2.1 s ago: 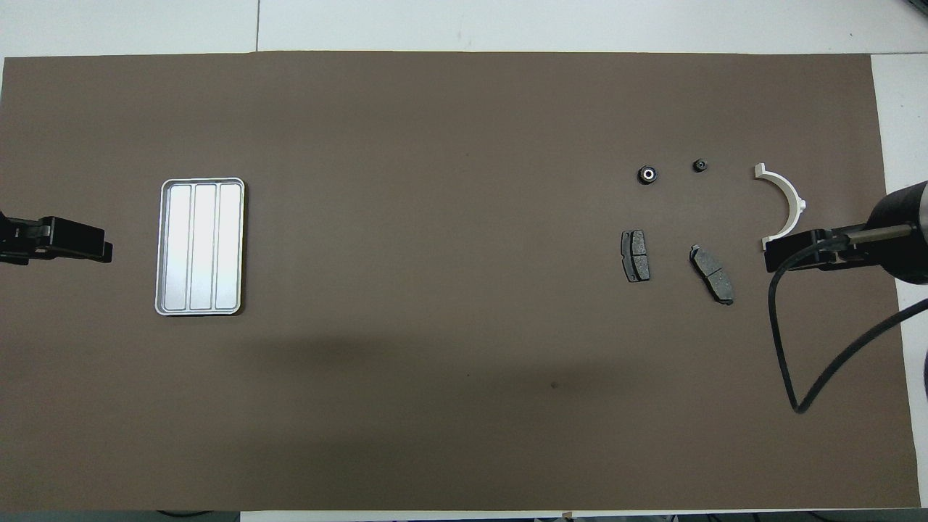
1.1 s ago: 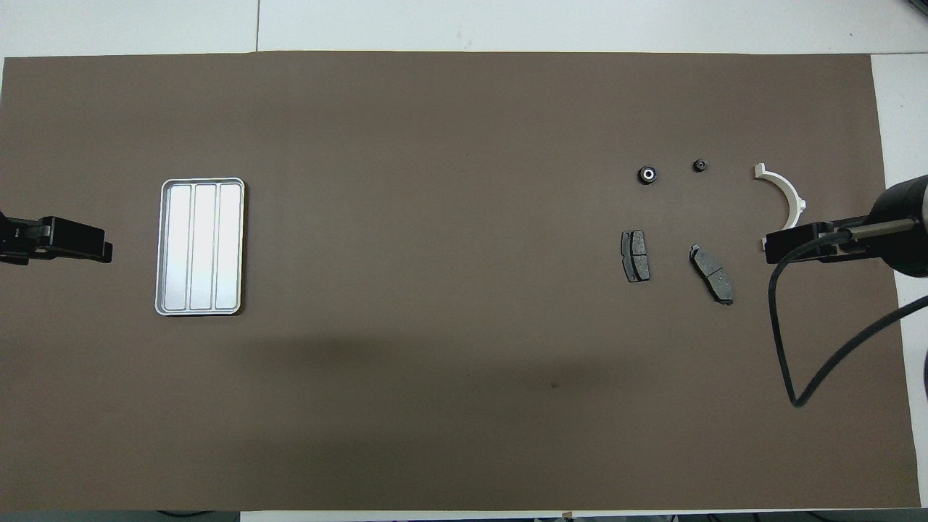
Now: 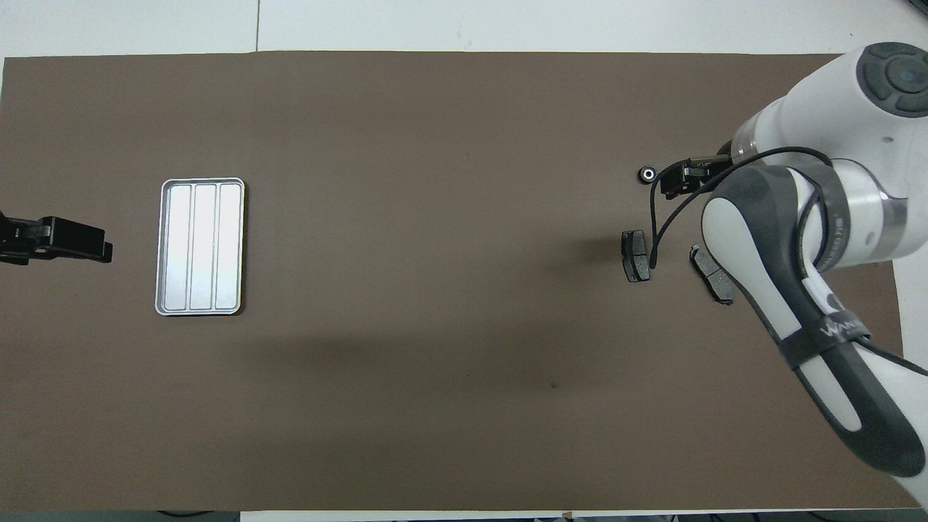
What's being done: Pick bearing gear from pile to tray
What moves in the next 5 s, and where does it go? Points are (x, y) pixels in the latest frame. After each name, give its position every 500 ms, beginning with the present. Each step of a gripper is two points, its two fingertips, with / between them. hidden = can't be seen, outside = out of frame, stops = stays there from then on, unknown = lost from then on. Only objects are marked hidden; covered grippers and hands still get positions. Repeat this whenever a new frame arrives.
robot's right gripper: (709, 189)/(654, 186) (687, 191)/(637, 185) (678, 184)/(629, 177) (670, 177)/(629, 169) (660, 174)/(632, 169) (655, 173)/(637, 170) (668, 174)/(646, 172) (558, 218)/(536, 209) (460, 264)/(442, 251) (438, 277)/(423, 267) (441, 278)/(425, 269)

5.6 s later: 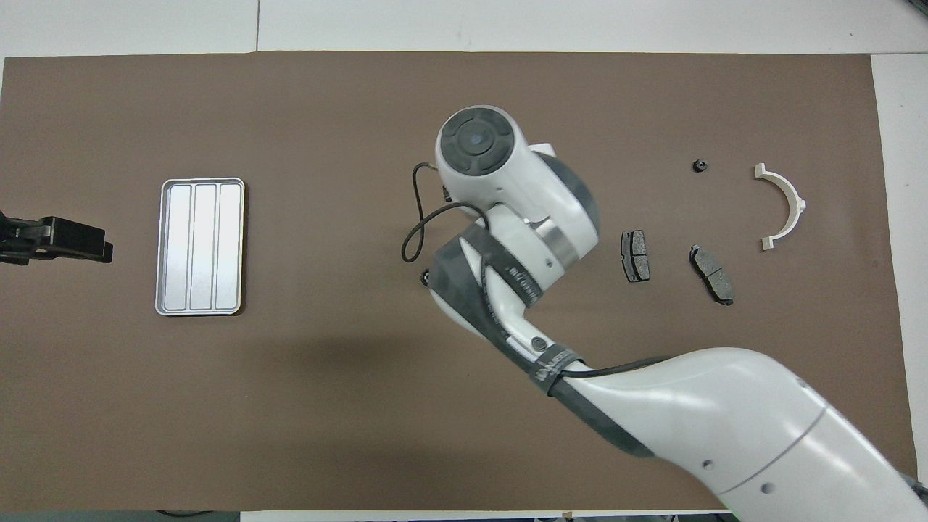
robot's left gripper: (102, 251)/(23, 255) (102, 251)/(23, 255) (103, 247)/(23, 254) (329, 244)/(264, 254) (412, 240)/(361, 251) (436, 244)/(387, 257) (447, 258)/(399, 271) (445, 267)/(403, 279) (441, 276)/(423, 281) (272, 207)/(251, 214) (100, 226)/(78, 229)
robot's right gripper: (520, 231)/(472, 204) (725, 160)/(663, 153) (742, 170)/(688, 161) (723, 171)/(675, 162) (716, 168)/(672, 160) (709, 163)/(683, 159) (705, 161)/(693, 159) (724, 166)/(711, 164) (724, 173)/(708, 171) (688, 187)/(672, 184) (612, 207)/(597, 201)

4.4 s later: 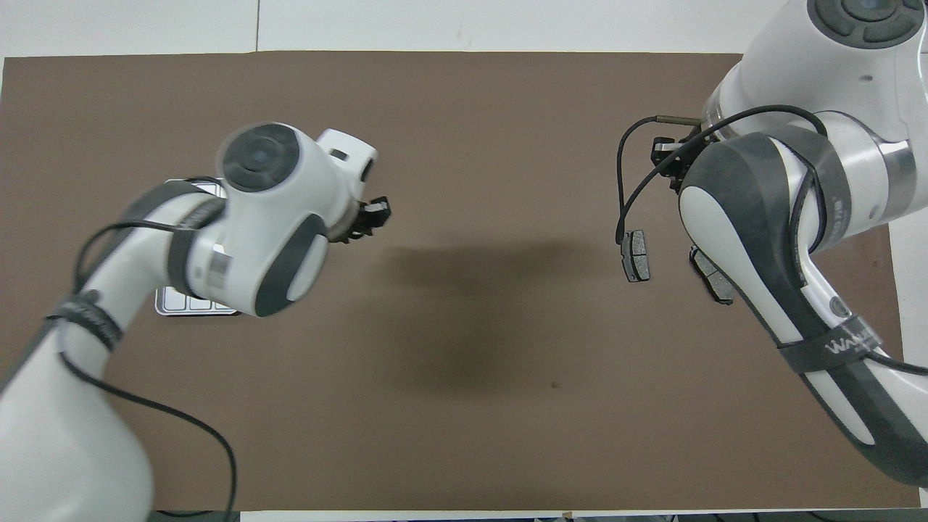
robot's left gripper: (354, 224)/(334, 231) (89, 220)/(66, 223) (158, 251)/(138, 253) (183, 268)/(164, 271) (193, 275)/(174, 277) (195, 275)/(177, 277) (203, 275)/(185, 278) (215, 258)/(162, 266) (370, 239)/(315, 255) (446, 260)/(396, 276) (445, 260)/(401, 274)
robot's right gripper: (691, 185)/(674, 182) (646, 199)/(631, 193) (504, 246)/(491, 240) (464, 280)/(452, 274) (450, 283)/(439, 277) (460, 284)/(437, 272) (523, 224)/(475, 197) (643, 167)/(585, 155) (704, 150)/(645, 151) (724, 144)/(663, 149) (784, 150)/(717, 157)

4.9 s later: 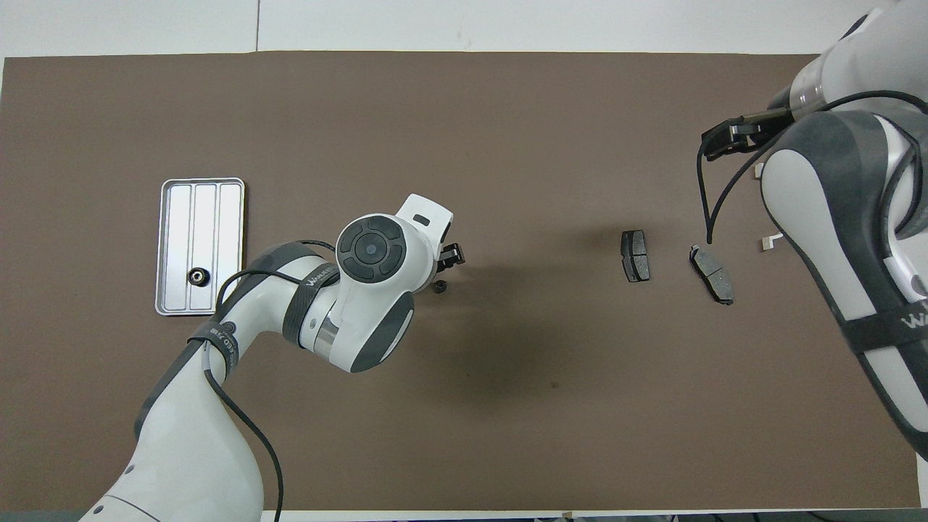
small black bearing gear: (441, 286) hidden hidden hidden (310, 220) (187, 223) (186, 228) (196, 230) stops
robot's left gripper: (444, 259)/(400, 274) (460, 270)/(416, 285) (456, 279)/(418, 292) (440, 281)/(429, 285) (361, 227)/(348, 232) (164, 219)/(149, 221) (189, 227)/(176, 229) (198, 227)/(185, 229) (206, 234)/(189, 236) (156, 203)/(95, 213) outside
robot's right gripper: (776, 146)/(710, 153) (822, 187)/(745, 195) (838, 225)/(757, 234) (816, 230)/(740, 232) (817, 230)/(740, 232) (828, 243)/(747, 246) (825, 244)/(745, 246) (831, 251)/(750, 253) stops

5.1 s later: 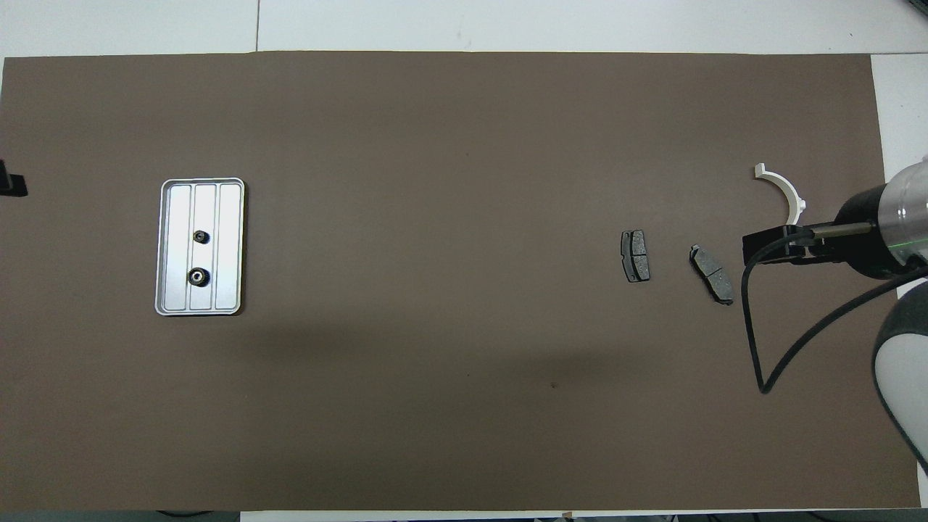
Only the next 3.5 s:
robot's left gripper: outside (31, 255)/outside (56, 276)/outside (76, 276)/outside (104, 256)/(21, 261) (118, 254)/(38, 254) (132, 252)/(54, 259) (130, 252)/(52, 261)

